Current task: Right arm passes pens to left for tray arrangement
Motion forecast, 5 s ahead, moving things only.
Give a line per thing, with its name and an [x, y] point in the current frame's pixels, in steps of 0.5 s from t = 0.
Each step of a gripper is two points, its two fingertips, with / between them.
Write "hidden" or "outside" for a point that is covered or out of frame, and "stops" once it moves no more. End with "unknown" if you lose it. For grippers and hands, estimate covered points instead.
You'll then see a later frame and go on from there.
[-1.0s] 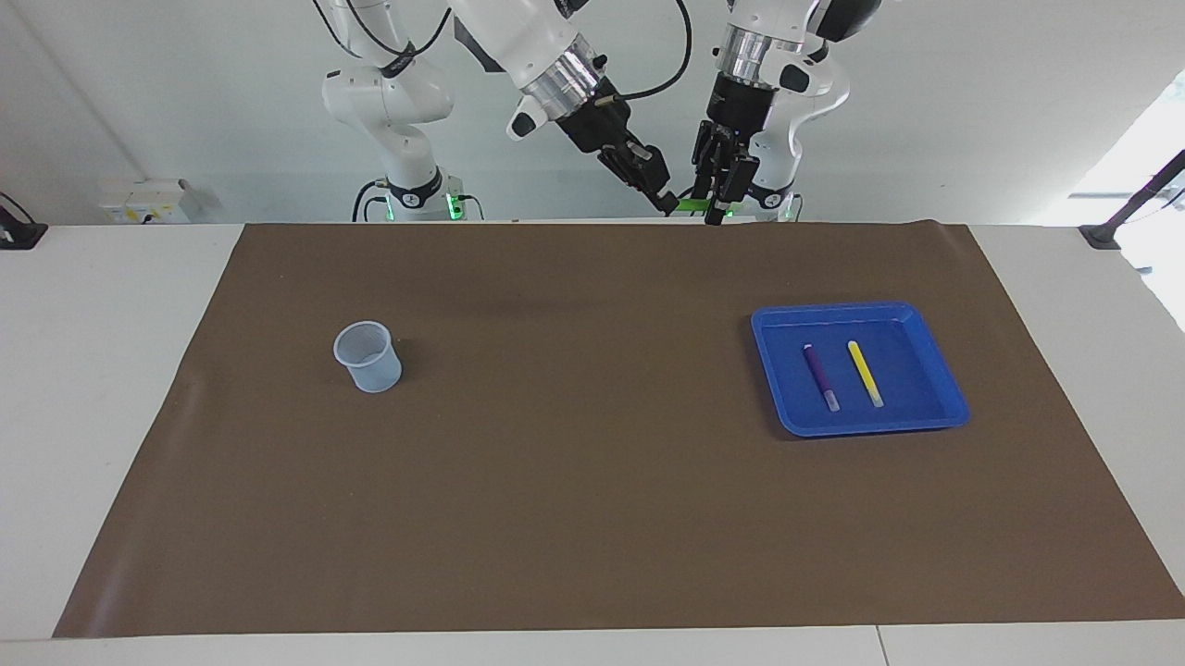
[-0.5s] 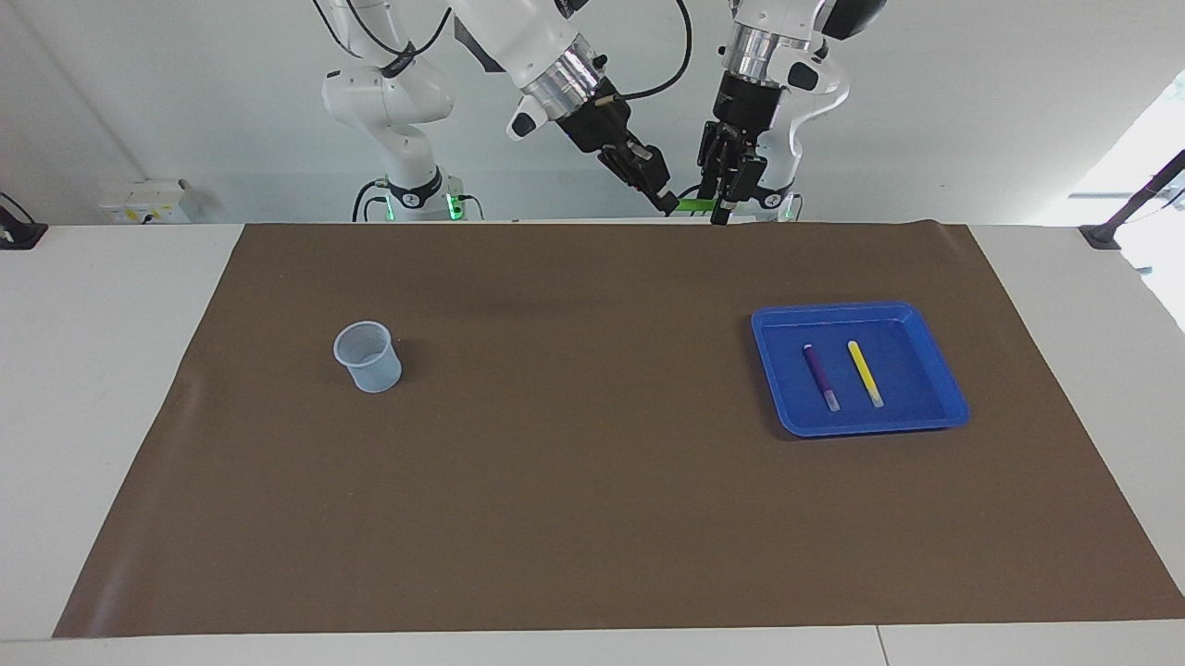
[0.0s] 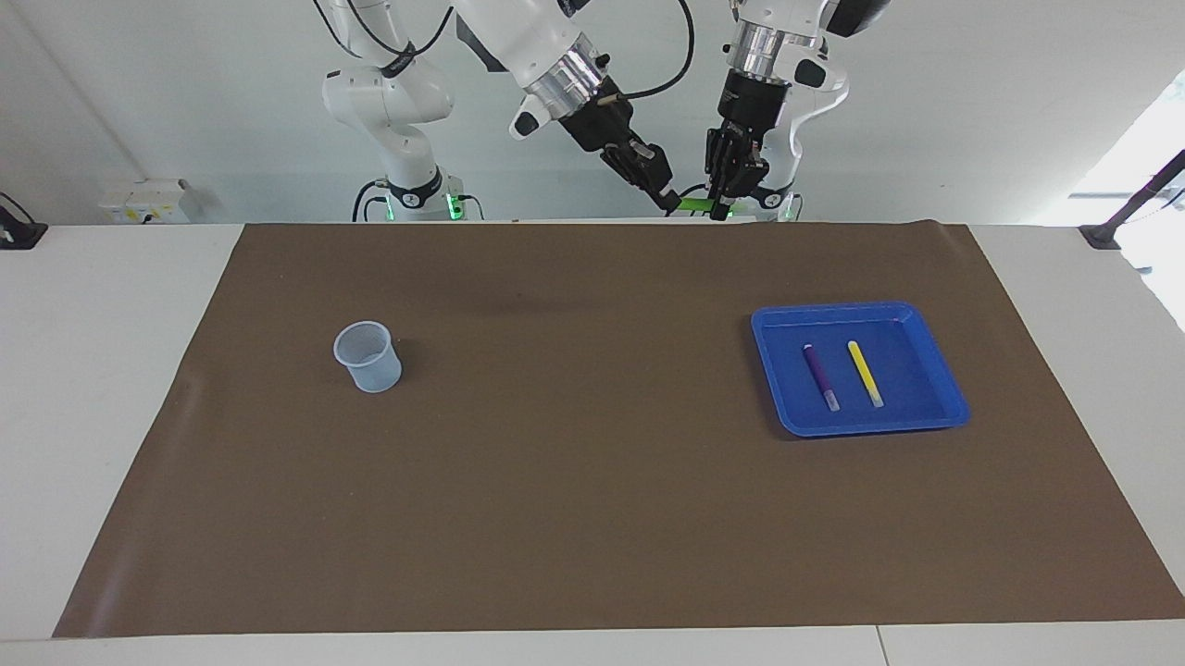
green pen: [705, 204] [706, 204] [724, 209] [790, 236] [853, 267] [907, 313] [905, 342] [901, 354] stops
robot's left gripper: [717, 220]/[712, 215] [719, 219]/[714, 214] [734, 224]/[728, 218] [827, 253]/[822, 247] [868, 292]/[869, 286] [907, 325]/[913, 321] [901, 357]/[910, 355] [897, 365]/[905, 363] [889, 365]/[916, 361] [892, 363]/[934, 356] [909, 352]/[956, 342]
robot's right gripper: [669, 205]/[675, 207] [669, 205]/[675, 207] [630, 217]/[660, 226] [500, 284]/[542, 297] [376, 325]/[428, 335] [292, 314]/[352, 322] [253, 273]/[318, 279] [264, 255]/[328, 261] [276, 255]/[341, 259] stops

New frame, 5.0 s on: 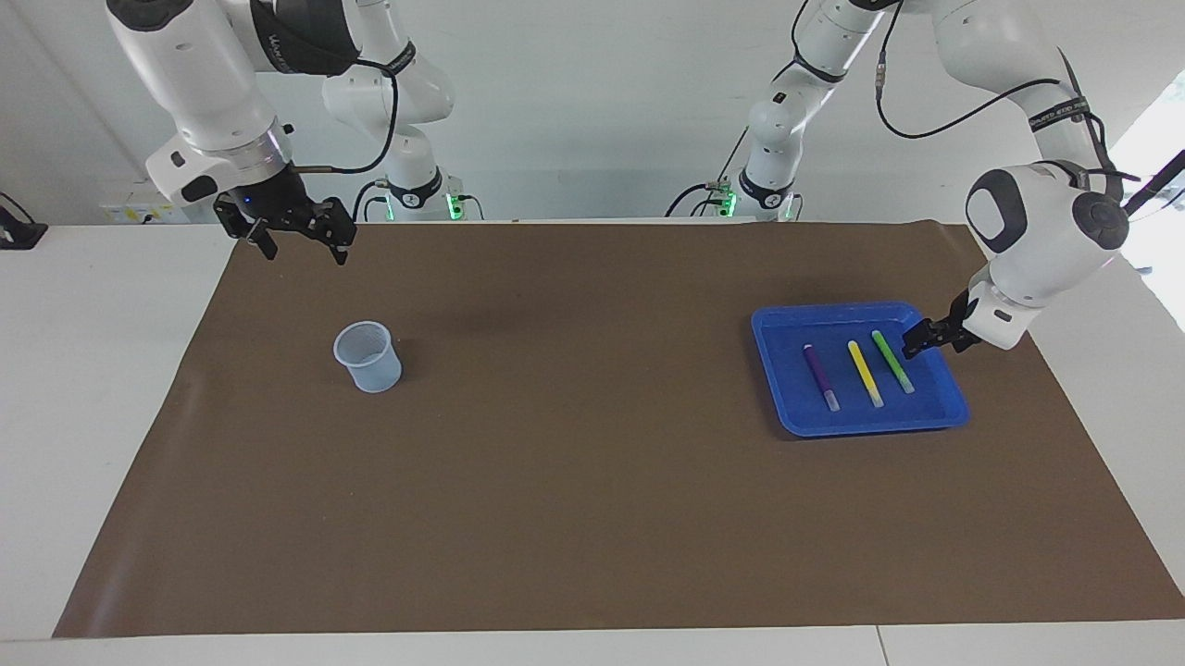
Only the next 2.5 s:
robot's left gripper: [909, 352]/[956, 342] [900, 340]/[950, 328] [899, 313]/[949, 298] [895, 285]/[945, 271] [893, 251]/[947, 240] [896, 244]/[952, 234]

